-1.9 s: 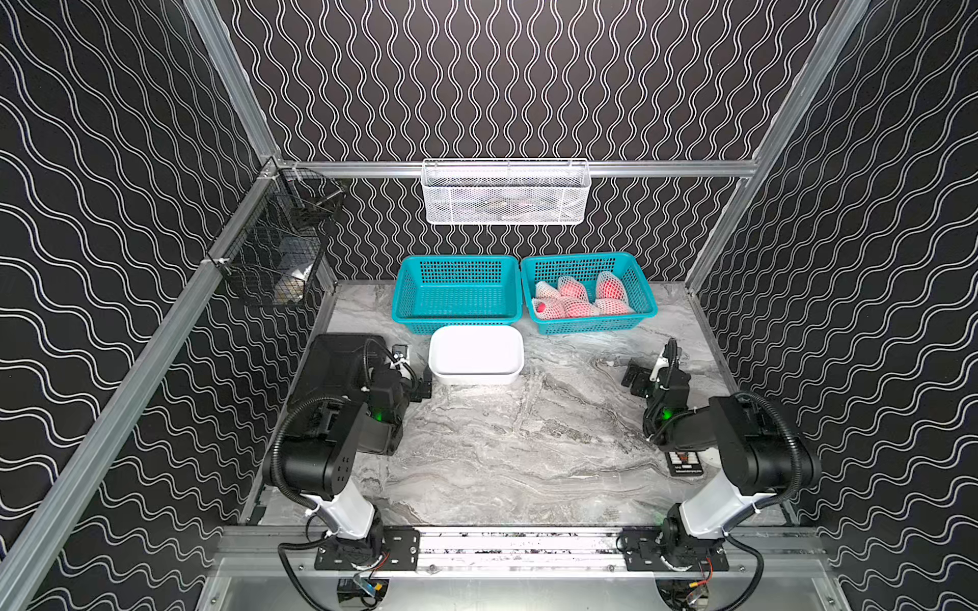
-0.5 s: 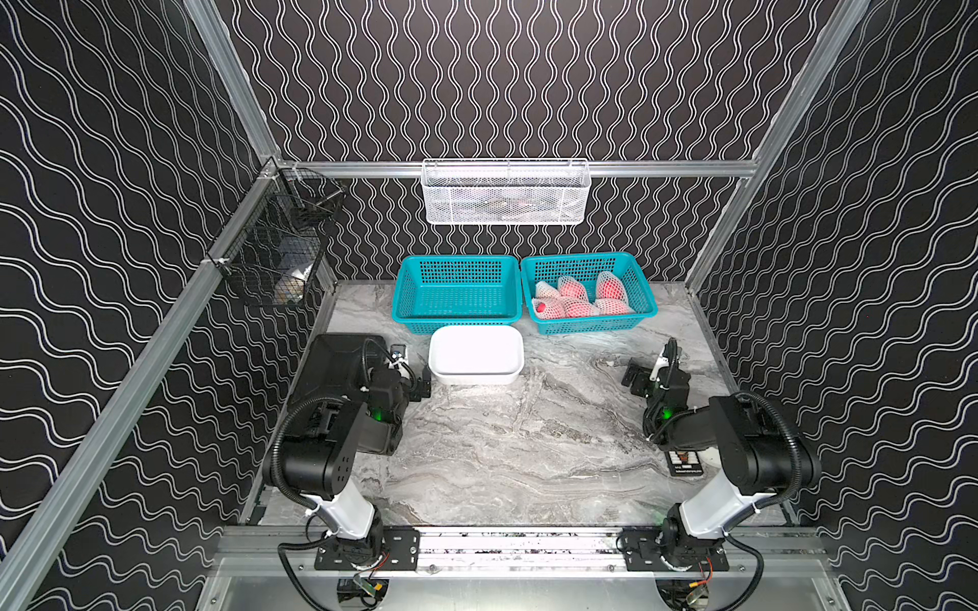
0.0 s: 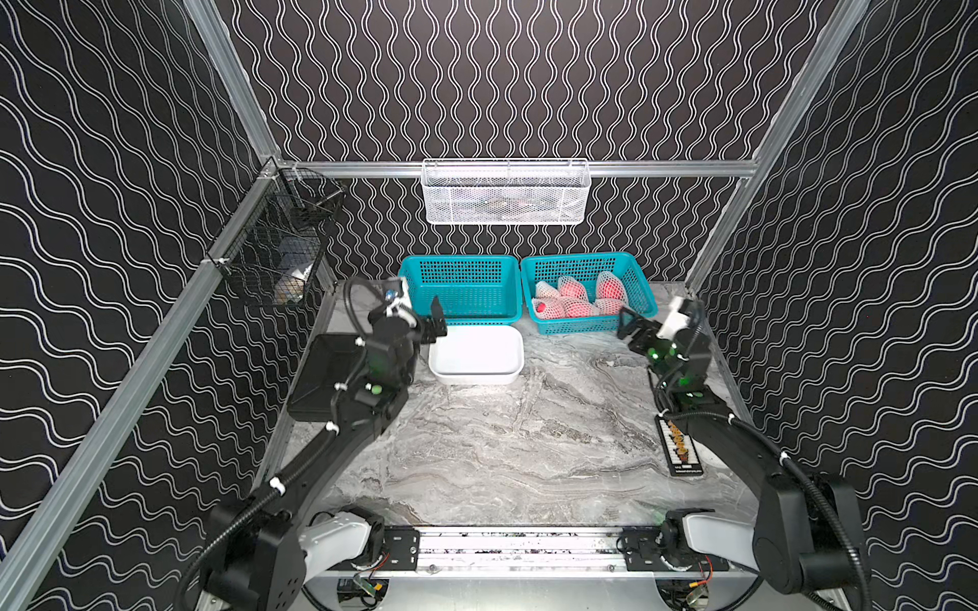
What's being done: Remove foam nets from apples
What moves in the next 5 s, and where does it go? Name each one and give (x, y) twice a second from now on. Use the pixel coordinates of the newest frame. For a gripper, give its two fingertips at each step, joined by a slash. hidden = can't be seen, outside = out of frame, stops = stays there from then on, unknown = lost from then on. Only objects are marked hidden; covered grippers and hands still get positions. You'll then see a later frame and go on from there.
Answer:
robot's left gripper: (392, 303)/(436, 300) (455, 318)/(491, 326) (481, 357)/(515, 372) (474, 367)/(509, 383) stops
robot's right gripper: (623, 310)/(653, 323) (564, 318)/(590, 324) (550, 291)/(580, 301) (545, 294)/(574, 306) (544, 293)/(572, 306) (541, 293)/(567, 306) (537, 298)/(562, 314) (535, 295)/(558, 313) (536, 300)/(557, 317) (532, 302)/(550, 320) (531, 298)/(548, 319)

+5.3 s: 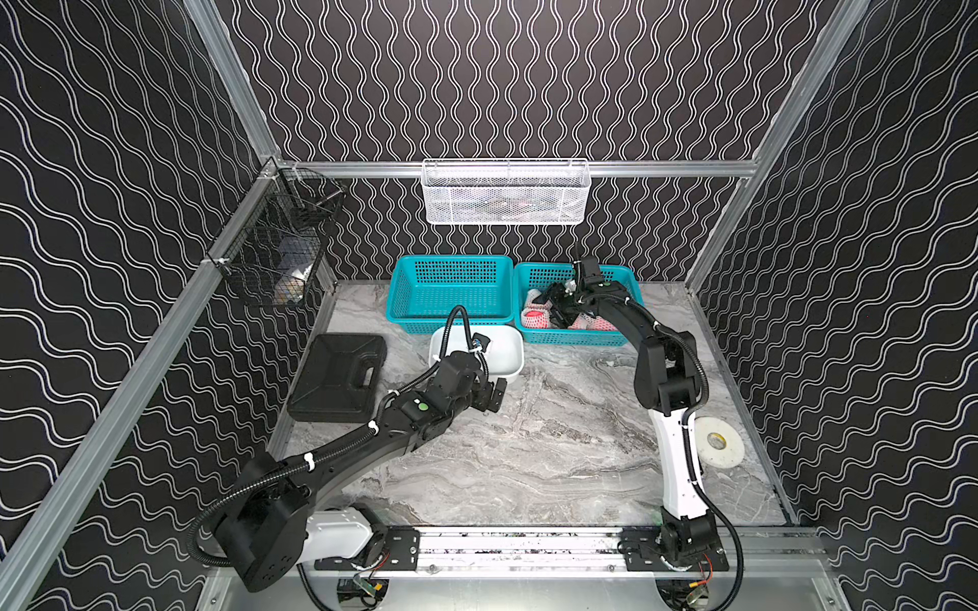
robot's right gripper: (533, 301)/(546, 319) (530, 298)/(546, 320) (532, 306)/(554, 324) (527, 311)/(549, 329) (520, 309)/(541, 327) (521, 315)/(540, 327) (523, 316)/(538, 327) (525, 316)/(538, 326) (529, 318)/(539, 326) (530, 314)/(539, 322) (545, 294)/(561, 305)

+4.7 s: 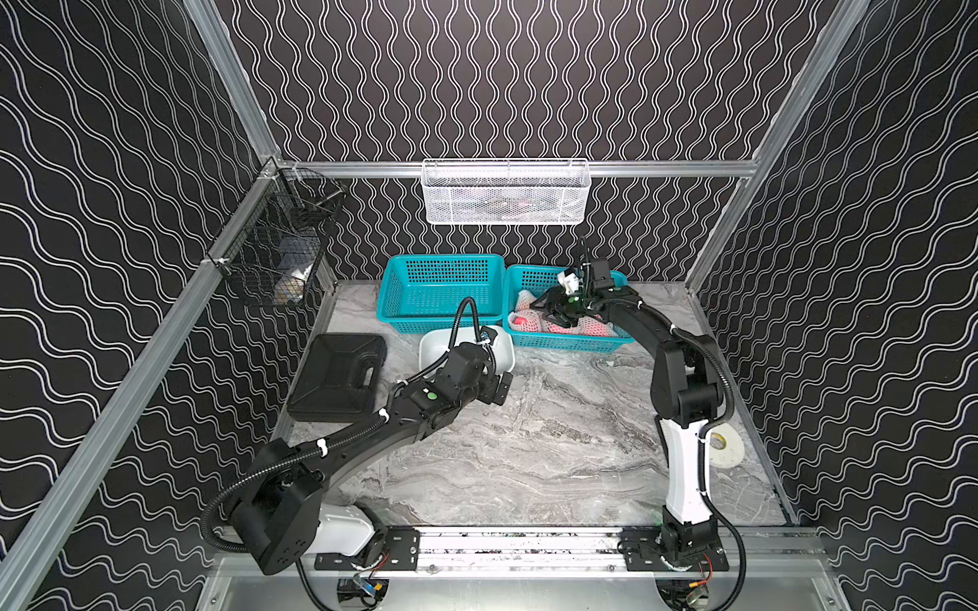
red apple: hidden (596, 312) (596, 312) (594, 312) (594, 312) (599, 306) (602, 295) (594, 305) (555, 386) (543, 413) (550, 433)
white foam net: hidden (596, 310) (596, 310) (594, 310) (594, 310) (599, 306) (604, 298) (596, 309) (558, 389) (545, 416) (551, 437)
robot's left gripper: (472, 360)/(509, 376) (478, 357)/(514, 374) (483, 360)/(519, 377) (480, 362)/(516, 379) (480, 361)/(516, 379) (479, 360)/(515, 378) (480, 357)/(516, 374) (478, 363)/(515, 380) (462, 384)/(499, 397) stops
robot's right gripper: (531, 306)/(542, 316) (569, 289)/(590, 299) (586, 295)/(616, 301) (580, 296)/(607, 300) (581, 300)/(603, 304) (586, 296)/(604, 301) (592, 275)/(610, 279) (581, 271)/(600, 276) (532, 361)/(549, 360) (520, 393)/(538, 391) (535, 413)/(562, 416)

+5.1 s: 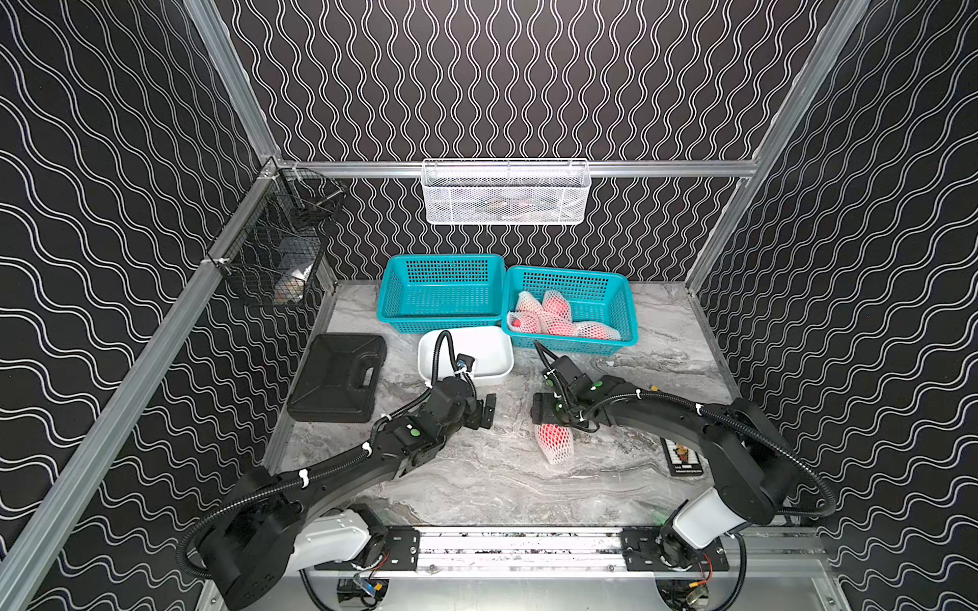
red apple: (552, 437) (548, 432) (546, 428) (542, 436) (544, 437) (544, 439) (542, 433) (540, 421) (540, 409) (541, 397) (541, 397)
white foam net: (553, 441) (550, 436) (547, 432) (543, 439) (545, 440) (544, 440) (542, 432) (540, 418) (540, 404) (541, 391) (541, 391)
robot's right gripper: (532, 413)/(564, 416) (540, 388)/(573, 393) (526, 409)/(556, 413) (529, 419)/(550, 419) (537, 418)/(548, 418) (540, 416)/(543, 416) (537, 408)/(538, 408) (537, 395)/(538, 394) (544, 384)/(546, 384) stops

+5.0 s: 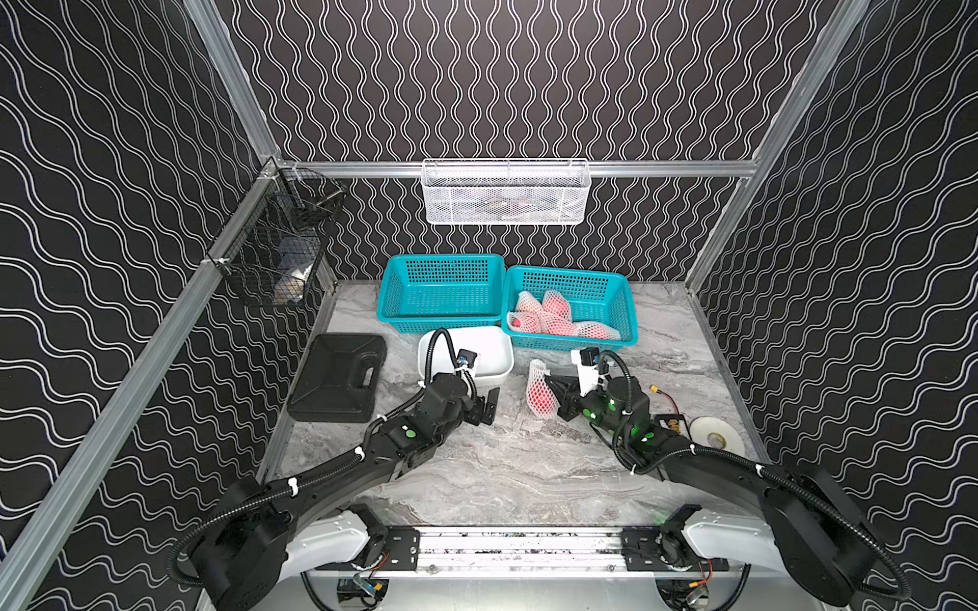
red apple: (541, 397) (536, 402) (538, 401) (541, 402) (541, 402) (542, 403) (526, 408) stops
white foam net: (541, 391) (536, 396) (538, 395) (539, 397) (539, 400) (542, 399) (524, 400) (520, 393) (517, 381) (487, 341) (449, 345)
robot's left gripper: (461, 376)/(499, 390) (459, 379)/(496, 392) (458, 379)/(495, 392) (457, 380)/(494, 394) (453, 383)/(491, 396) (450, 385)/(488, 397) (449, 384)/(487, 397) (449, 383)/(487, 396) (450, 380)/(489, 392) (425, 373)/(464, 376) (420, 378)/(460, 381)
robot's right gripper: (546, 378)/(547, 377) (538, 385)/(540, 384) (540, 377)/(567, 367) (537, 364)/(569, 366) (528, 375)/(559, 378) (539, 379)/(543, 379) (525, 382)/(526, 381) (519, 374)/(520, 374) (516, 363)/(517, 363) (489, 324)/(490, 325) (461, 327)/(463, 328)

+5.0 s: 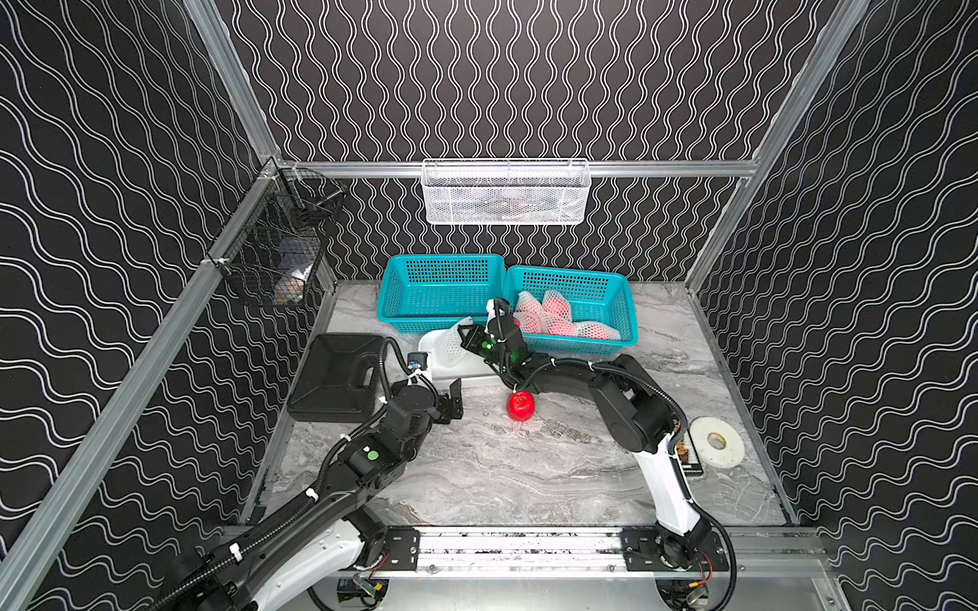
red apple: (521, 405) (521, 405) (521, 405) (521, 405) (524, 403) hidden hidden (529, 364) hidden hidden (486, 299)
white foam net: (449, 345) (460, 356) stops
robot's left gripper: (420, 378)/(460, 381) (425, 381)/(465, 384) (435, 379)/(475, 386) (499, 389)/(532, 410) (509, 391)/(541, 411) (517, 394)/(542, 410) (522, 392)/(541, 405) (521, 358)/(542, 370) (475, 292)/(496, 297) (473, 279)/(492, 283) (469, 273)/(495, 278)
robot's right gripper: (461, 327)/(463, 328) (464, 334)/(488, 337) (479, 328)/(510, 325) (541, 388)/(574, 380) (555, 400)/(587, 389) (555, 392)/(587, 381) (556, 389)/(589, 380) (562, 385)/(595, 377) stops

